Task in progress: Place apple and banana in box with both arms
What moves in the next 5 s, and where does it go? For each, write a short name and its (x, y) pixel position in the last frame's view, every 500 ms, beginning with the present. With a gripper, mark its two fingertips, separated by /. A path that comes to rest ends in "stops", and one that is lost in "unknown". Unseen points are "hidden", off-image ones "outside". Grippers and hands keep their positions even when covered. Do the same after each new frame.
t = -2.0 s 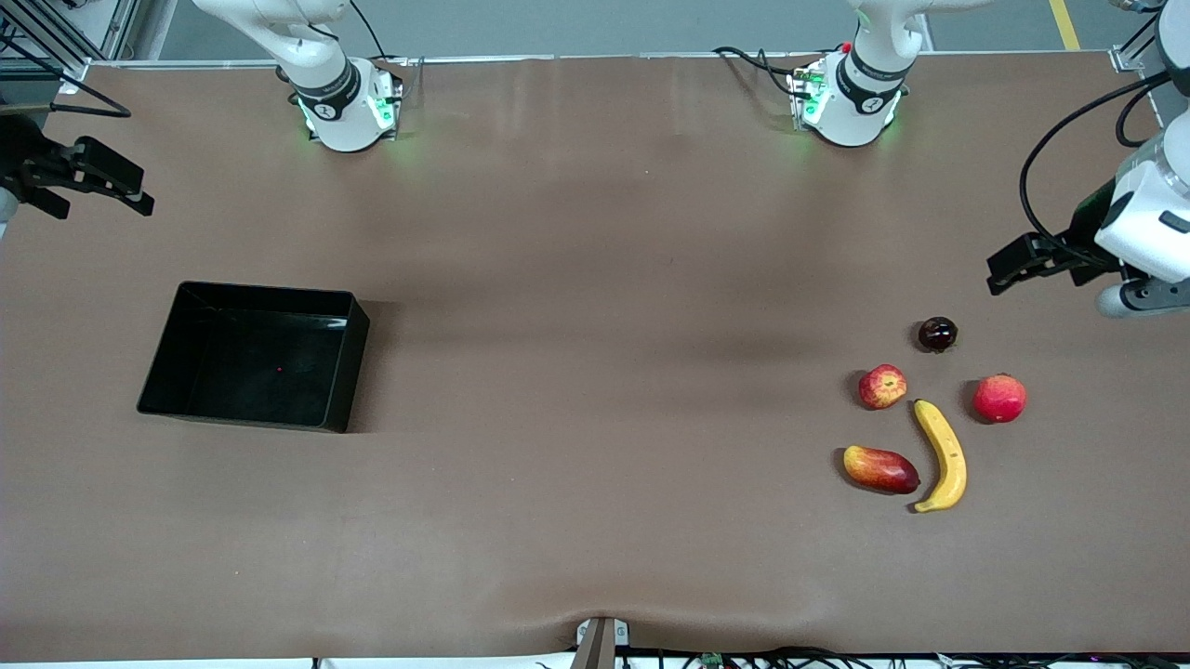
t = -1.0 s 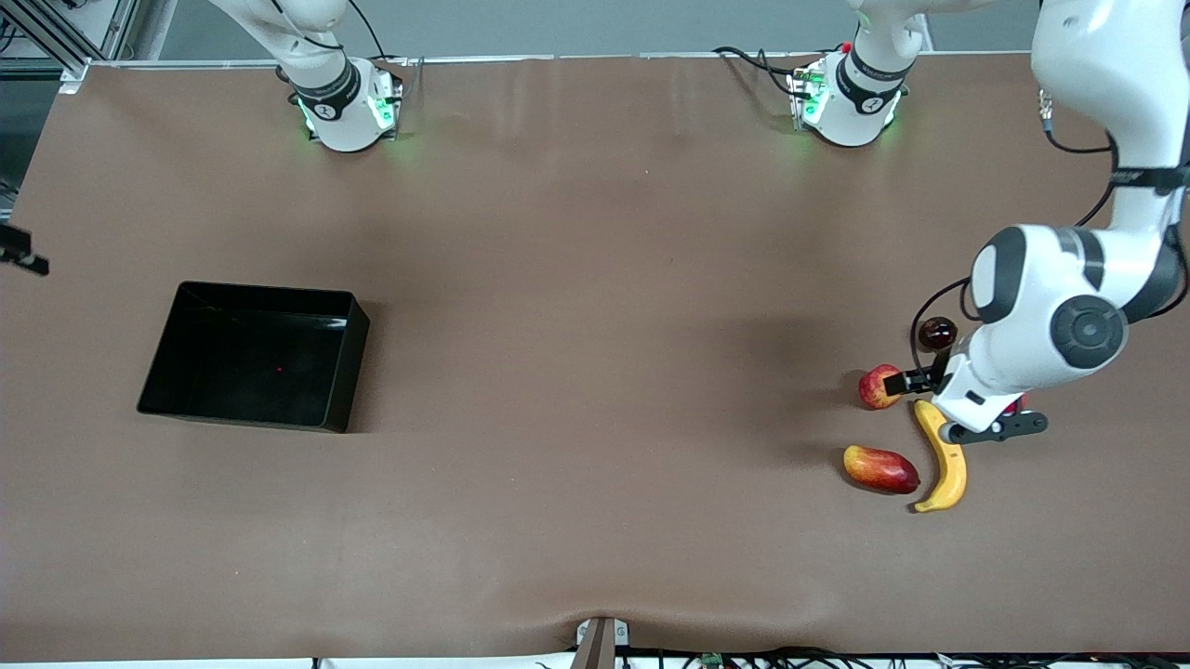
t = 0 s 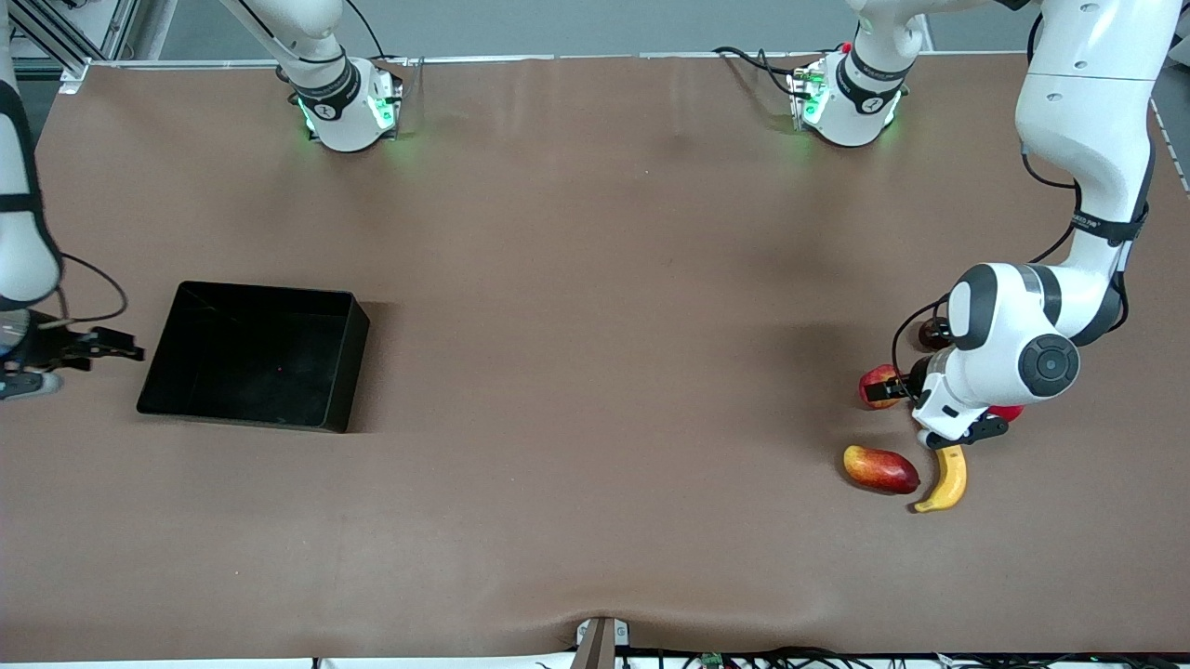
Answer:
black box: (255, 355) (253, 353) (252, 351) (254, 350) (361, 356) (465, 361) (554, 360) (634, 354) (648, 357) stops
red-yellow apple: (883, 387) (883, 387) (883, 388) (884, 389) (904, 398) (925, 403) (940, 395) (932, 392) (905, 387) (882, 381) (853, 378)
robot's left gripper: (872, 392)/(919, 381) (871, 392)/(917, 380) (865, 390)/(911, 377) (864, 389)/(896, 380) (876, 407)/(909, 398) (903, 404)/(941, 395) (915, 393)/(956, 384) (905, 393)/(946, 382) (878, 389)/(919, 376) (855, 385)/(895, 371) (827, 380)/(866, 366)
robot's right gripper: (86, 365)/(135, 355) (164, 347)/(183, 348) (144, 356)/(147, 356) (151, 358)/(154, 358) (243, 365)/(246, 365) (366, 364)/(369, 364) (469, 362)/(472, 362) (544, 351)/(547, 351) (545, 362)/(572, 362) (463, 369)/(519, 372) (324, 356)/(386, 368)

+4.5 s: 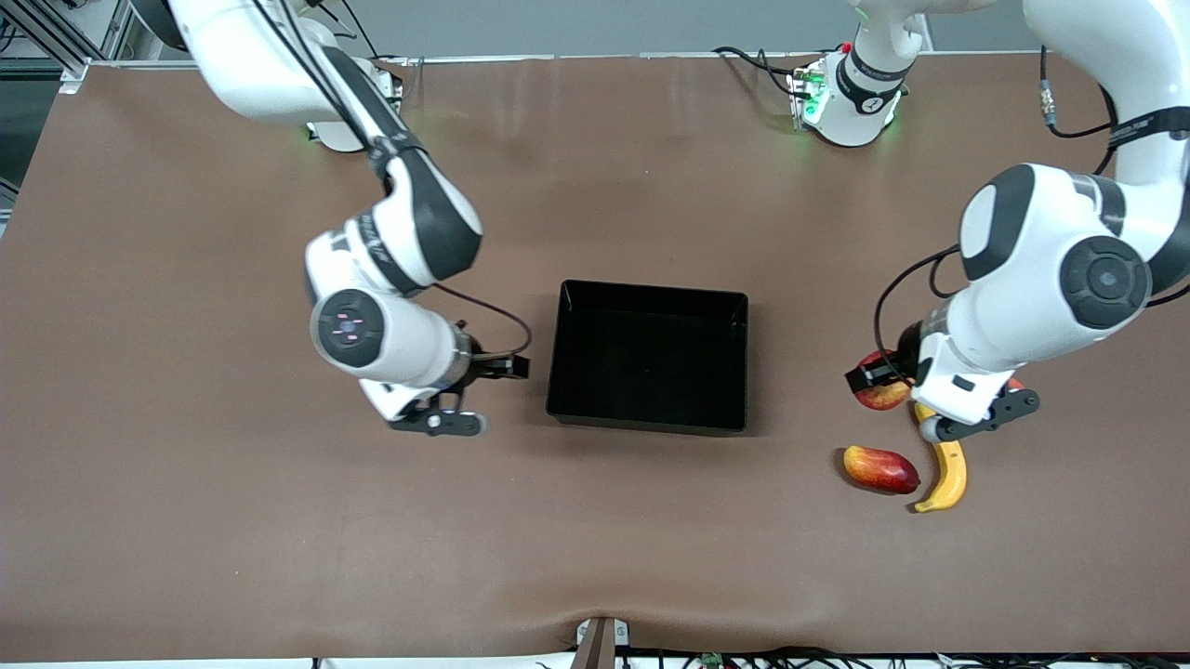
red-yellow apple: (881, 381) (852, 378) (840, 375) (833, 380) (783, 389) hidden (674, 348) (671, 336) stops
robot's left gripper: (853, 384)/(893, 370) (826, 380)/(865, 365) (814, 378)/(853, 363) (811, 382)/(850, 368) (768, 397)/(805, 386) (691, 367)/(727, 357) (654, 348)/(687, 339) (649, 349)/(695, 335) (745, 407)/(796, 386) (906, 450)/(957, 432) (947, 474)/(992, 462)
robot's right gripper: (459, 370)/(515, 373) (316, 354)/(378, 366) (193, 313)/(263, 325) (77, 263)/(154, 270) (60, 231)/(141, 232) (77, 207)/(158, 198) (66, 208)/(149, 198) stops

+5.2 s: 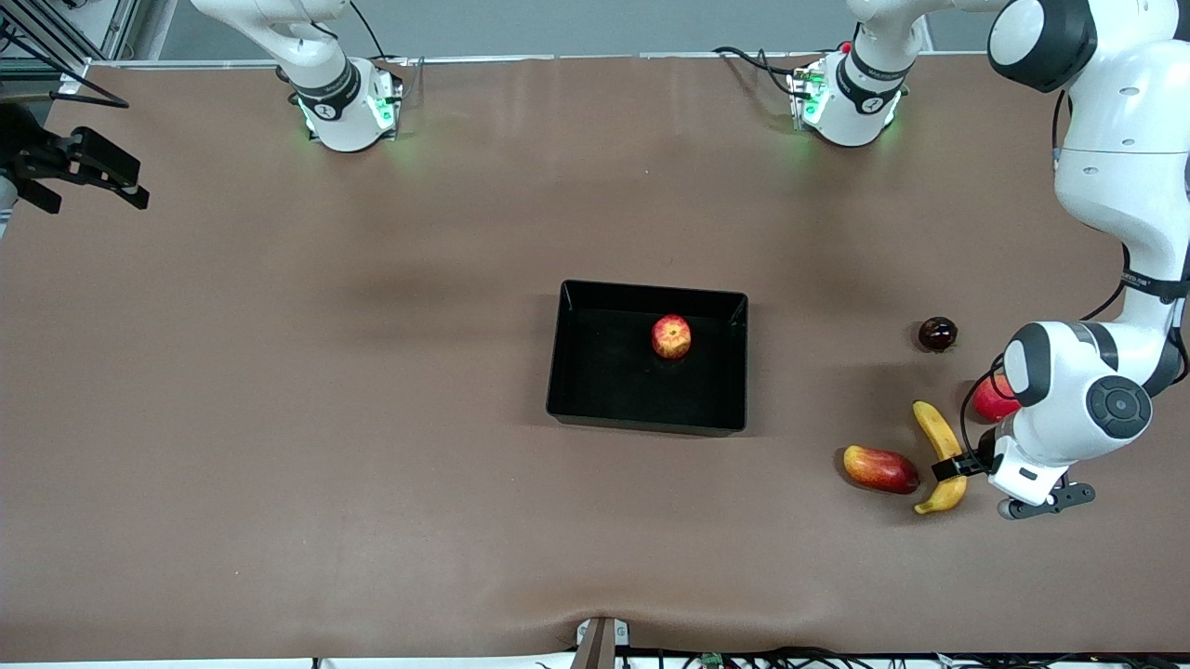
yellow banana: (945, 457) (953, 461) (969, 450) (943, 423) (830, 393) (716, 366) (655, 349) (619, 339) (618, 350) stops
robot's left gripper: (944, 476)/(988, 464) (954, 472)/(972, 467) (971, 467)/(990, 464) (961, 437)/(983, 436) (815, 409)/(837, 409) (725, 378)/(747, 379) (643, 358)/(663, 356) (620, 349)/(639, 348) (614, 360)/(641, 359) (724, 400)/(786, 387) (932, 342)/(1014, 325)

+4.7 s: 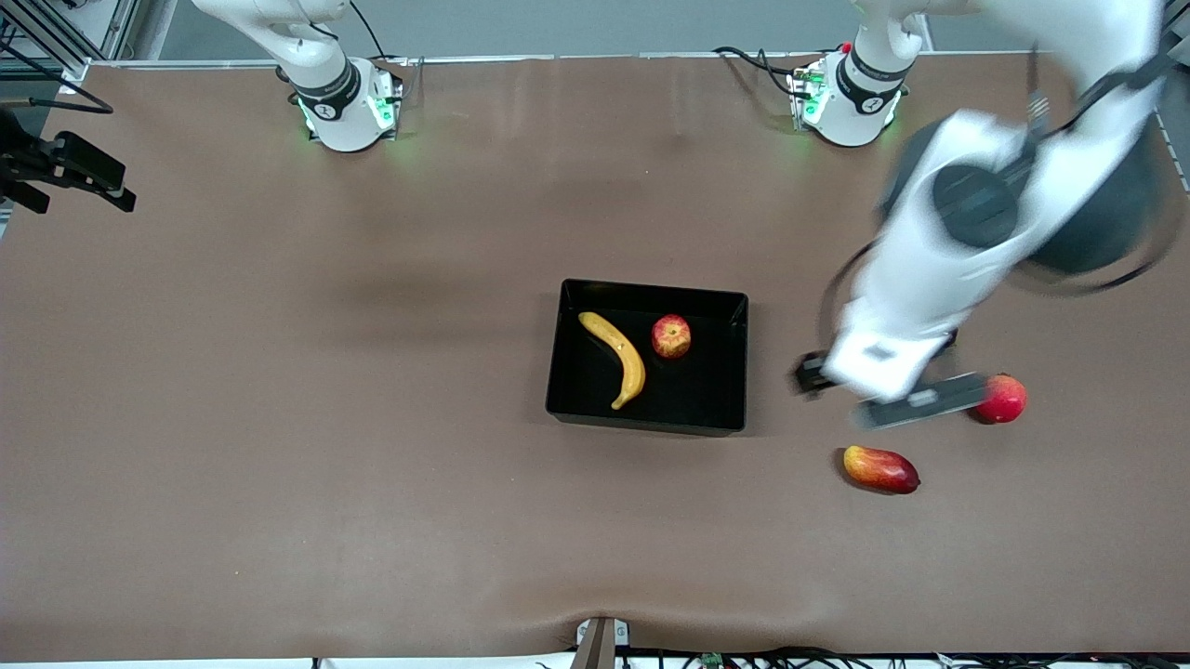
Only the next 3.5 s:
robot's left gripper: (816, 392)/(884, 375) (951, 322)/(1034, 306) (1025, 294)/(1109, 282) (1052, 236)/(1133, 228) (1011, 225)/(1090, 218) (999, 211)/(1075, 204) (981, 212)/(1058, 206) (975, 211)/(1052, 206)

